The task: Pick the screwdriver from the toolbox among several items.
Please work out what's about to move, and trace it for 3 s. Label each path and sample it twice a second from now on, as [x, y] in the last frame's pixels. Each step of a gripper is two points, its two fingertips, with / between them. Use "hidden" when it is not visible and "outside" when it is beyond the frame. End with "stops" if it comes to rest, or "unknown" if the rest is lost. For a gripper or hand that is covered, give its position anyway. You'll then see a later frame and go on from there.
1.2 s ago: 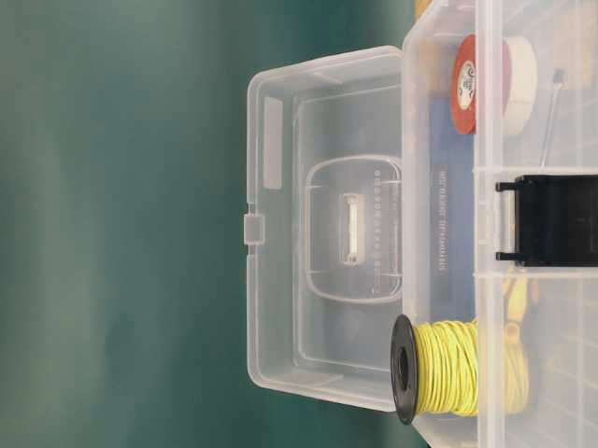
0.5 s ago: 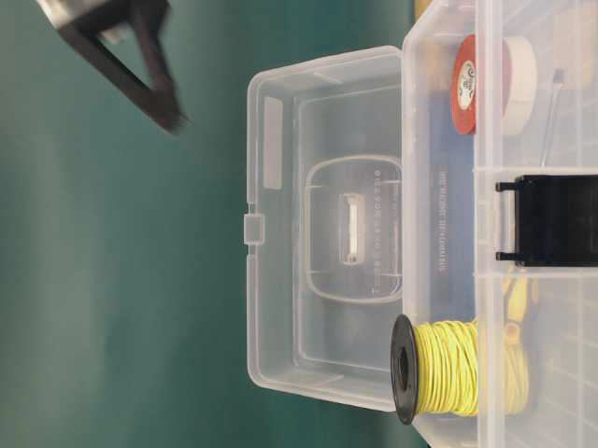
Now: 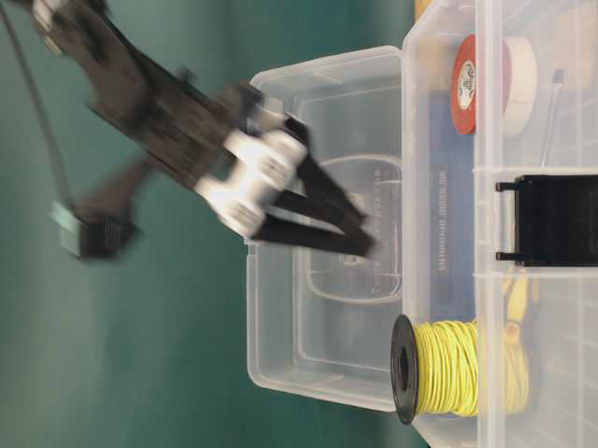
yellow and black screwdriver: [534, 211] [534, 211] [527, 204] [529, 230] [532, 256] hidden hidden
black robot gripper: [365, 221]/[373, 249] [517, 239]/[523, 276] [523, 242]/[528, 261] [529, 274]/[537, 296] [535, 307]/[546, 332] outside outside

